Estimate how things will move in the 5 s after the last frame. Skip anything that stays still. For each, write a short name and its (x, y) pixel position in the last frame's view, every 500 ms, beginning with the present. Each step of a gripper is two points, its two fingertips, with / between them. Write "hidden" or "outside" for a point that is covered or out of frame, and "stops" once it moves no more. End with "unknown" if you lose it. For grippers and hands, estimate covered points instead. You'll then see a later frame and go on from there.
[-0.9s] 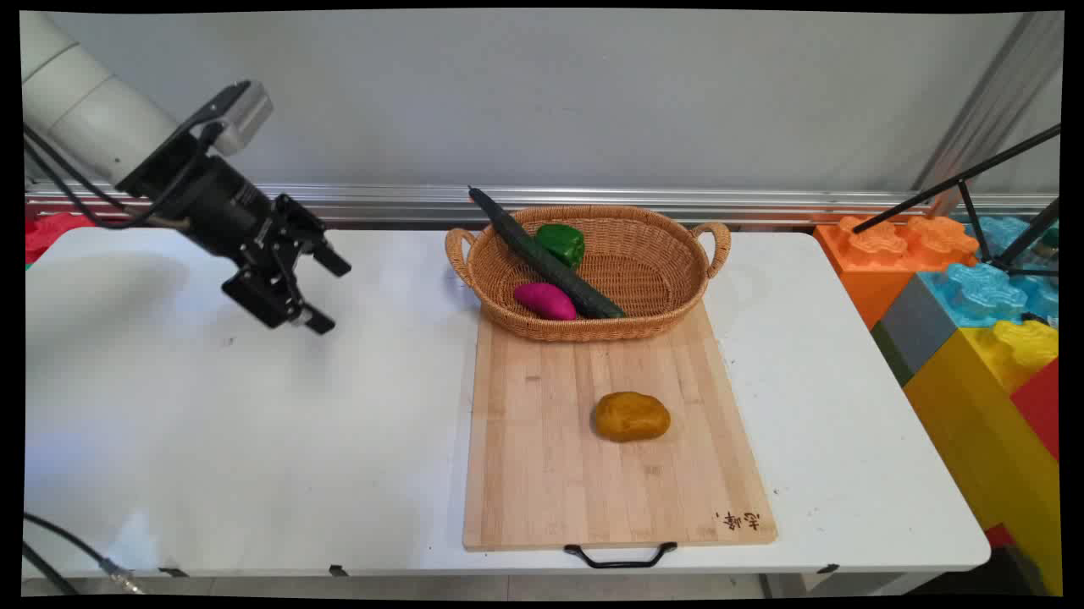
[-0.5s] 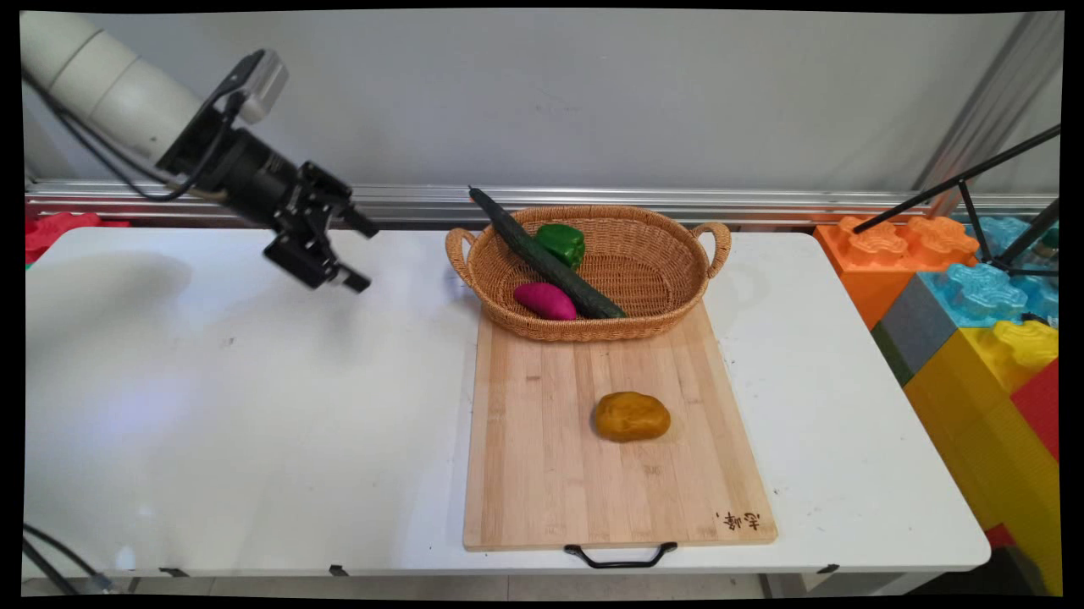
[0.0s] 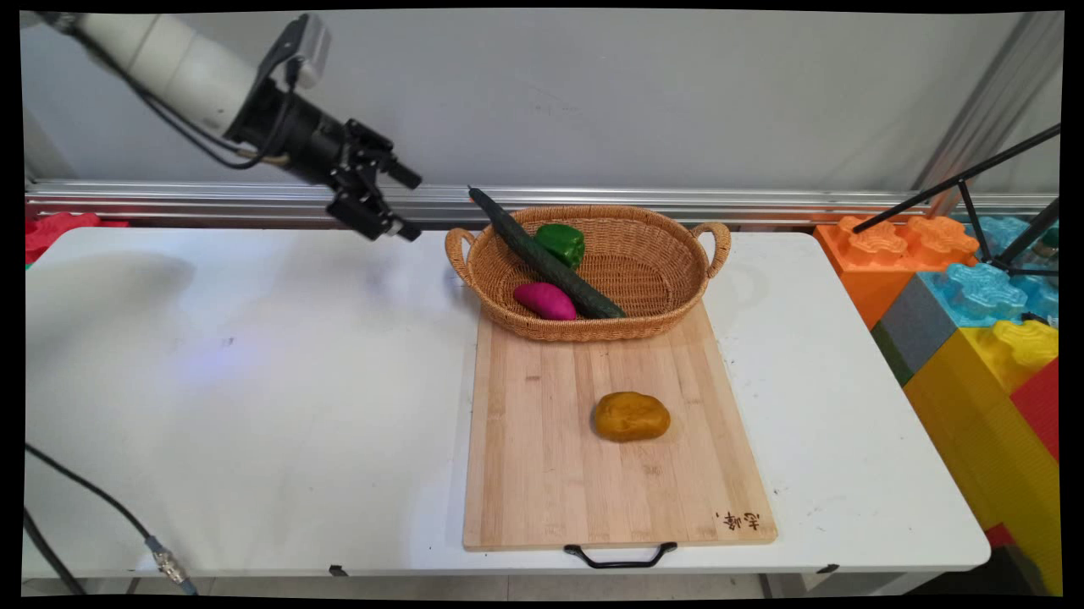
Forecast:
dark green cucumber: (545, 261) (545, 261) (545, 261) (545, 261) (542, 262) (540, 261) (544, 259) (544, 259) (549, 260) (558, 260) (571, 240)
black two-finger gripper: (415, 235)/(417, 184) (471, 216)/(471, 167) (506, 232)/(527, 179) (518, 235)/(552, 181) (512, 241)/(556, 190) (513, 243)/(559, 196) (505, 245)/(552, 200) (505, 253)/(547, 212) (510, 251)/(535, 225) (514, 247)/(534, 226) (525, 222)/(545, 203)

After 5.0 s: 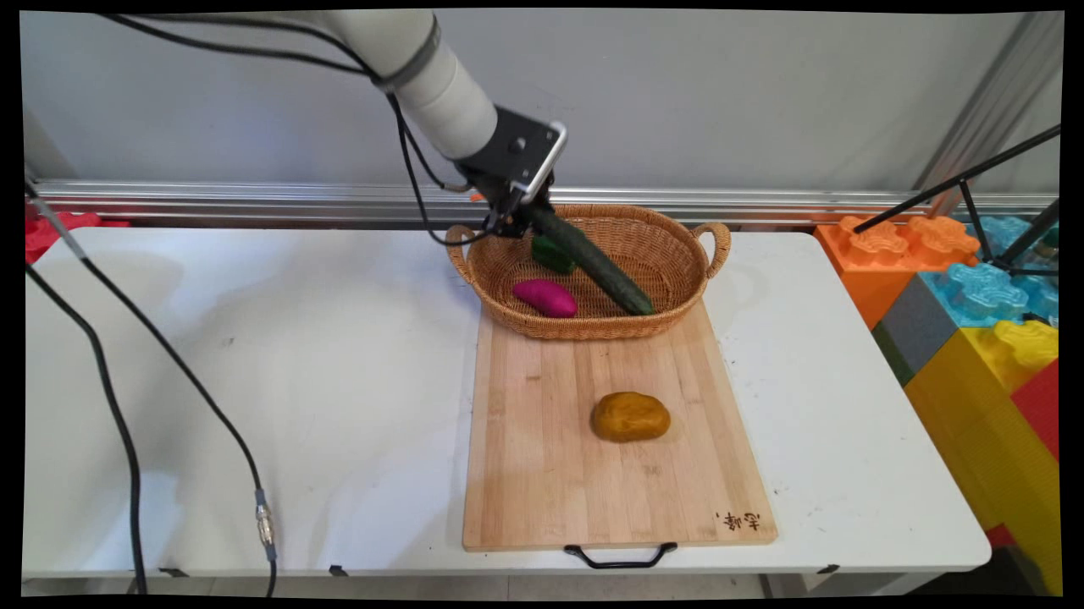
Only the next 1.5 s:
dark green cucumber: (571, 240) (610, 228) (618, 281) (582, 343)
black two-finger gripper: (525, 222)/(545, 203) (547, 226)/(562, 201) (547, 286)/(557, 255) (528, 356)/(532, 327)

